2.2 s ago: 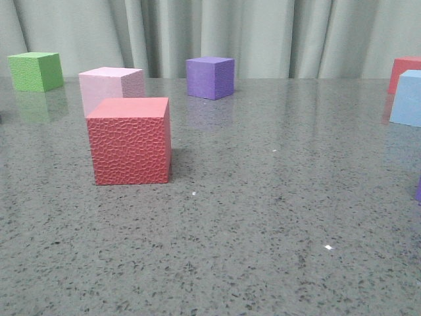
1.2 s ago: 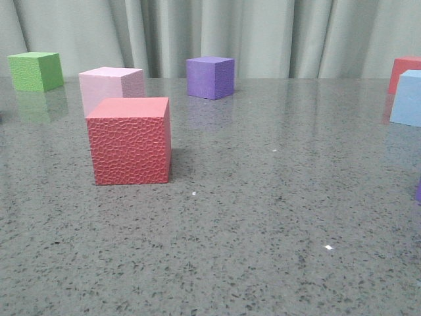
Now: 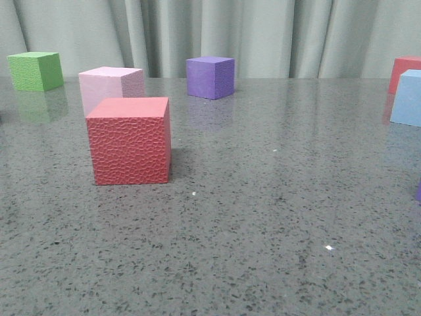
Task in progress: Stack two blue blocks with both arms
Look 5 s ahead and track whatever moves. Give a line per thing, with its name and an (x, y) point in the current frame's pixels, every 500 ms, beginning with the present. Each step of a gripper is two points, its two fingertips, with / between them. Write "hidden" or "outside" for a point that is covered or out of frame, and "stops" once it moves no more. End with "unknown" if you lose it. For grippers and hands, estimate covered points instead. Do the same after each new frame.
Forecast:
light blue block: (418, 98) (418, 98) (418, 98) (418, 98) (418, 98) (418, 98) (418, 98) (418, 98) (419, 98) (419, 91) (399, 54)
robot's right gripper: outside outside outside outside outside outside outside (411, 53)/outside (400, 79)/outside (403, 84)/outside (388, 28)/outside

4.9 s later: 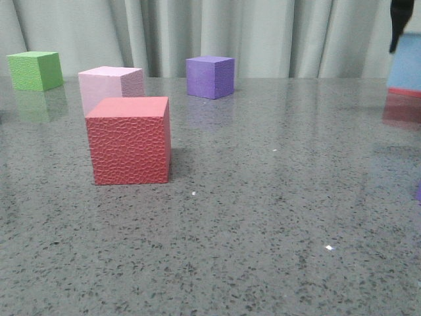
light blue block: (416, 62) (334, 20) (294, 54) (255, 87) (247, 96) stops
robot's right gripper: (398, 48)/outside (312, 1)/(353, 8) (239, 47)/(276, 53) (227, 74)/(263, 80) (226, 81)/(263, 86) (223, 80)/(266, 87) (222, 58)/(266, 65) outside outside outside outside

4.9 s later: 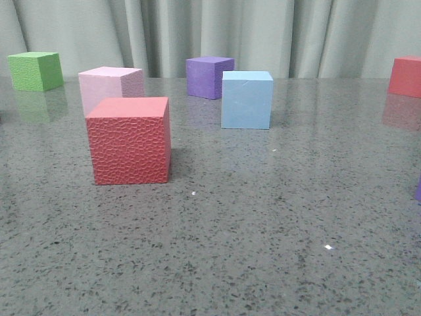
light blue block: hidden hidden hidden hidden hidden hidden hidden (0, 96) (0, 61) (61, 11) (148, 6)

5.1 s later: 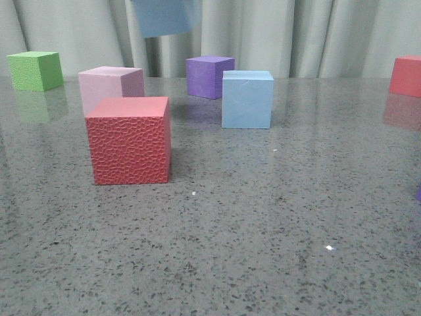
light blue block: (166, 8) (229, 23) (247, 30) (244, 31) (239, 35) (239, 37) (241, 38) stops
robot's left gripper: outside outside (218, 3)/outside (218, 3)/outside (211, 10)/(244, 1) (211, 11)/(244, 2) (216, 13)/(249, 3) stops

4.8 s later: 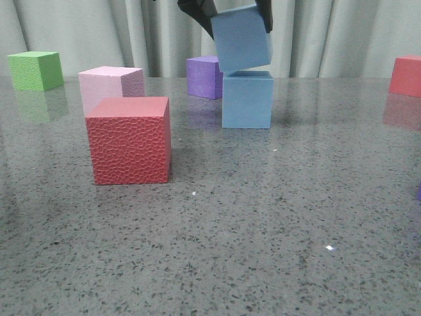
light blue block: (241, 39) (241, 39) (243, 43) (245, 47) (247, 51) stops
robot's left gripper: (214, 13)/(247, 3) (214, 13)/(247, 3) (214, 22)/(246, 13) (213, 22)/(248, 13) (212, 24)/(258, 11) outside outside outside outside outside outside

